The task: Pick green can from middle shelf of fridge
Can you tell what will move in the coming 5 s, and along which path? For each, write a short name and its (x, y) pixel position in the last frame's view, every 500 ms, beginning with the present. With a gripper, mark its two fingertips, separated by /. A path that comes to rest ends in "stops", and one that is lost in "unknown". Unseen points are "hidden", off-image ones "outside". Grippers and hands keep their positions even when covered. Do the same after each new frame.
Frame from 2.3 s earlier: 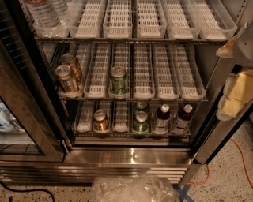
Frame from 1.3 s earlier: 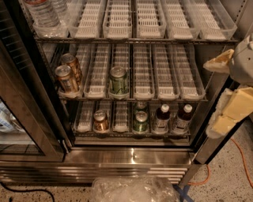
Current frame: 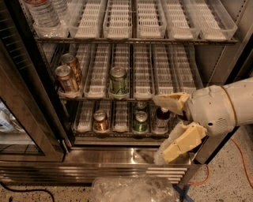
robot gripper: (154, 99)/(157, 162) (153, 99)/(152, 162) (156, 96)/(141, 154) (163, 89)/(131, 139) (170, 84)/(129, 120) (170, 83)/(129, 120) (169, 87)/(128, 122) (167, 90)/(125, 122) (164, 87)/(122, 120) (162, 86)/(120, 119) (157, 86)/(115, 116)

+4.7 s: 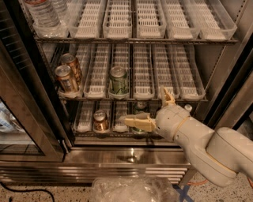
robot gripper: (162, 87)/(120, 120) (155, 85)/(113, 115) (148, 81)/(107, 112) (139, 84)/(111, 104) (132, 87)/(117, 99) (135, 83)/(112, 100) (133, 80)/(111, 96) (130, 75)/(108, 92) (128, 71)/(106, 88) (126, 70)/(104, 86) (125, 70)/(104, 85)

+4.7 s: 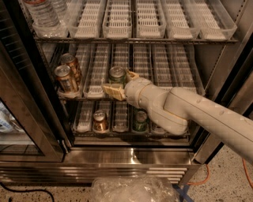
green can: (118, 81) (117, 81) (117, 80) (117, 79) (117, 78) (119, 77) (116, 74) (113, 71) (110, 73) (111, 79) (122, 96)
robot gripper: (126, 70)/(103, 86) (125, 70)/(104, 85) (124, 70)/(105, 83) (124, 69)/(105, 82) (125, 68)/(104, 81) (126, 67)/(106, 80) (123, 62)/(103, 78) (119, 58)/(99, 76) (116, 59)/(96, 78) (116, 65)/(97, 87) (125, 82)/(109, 106)

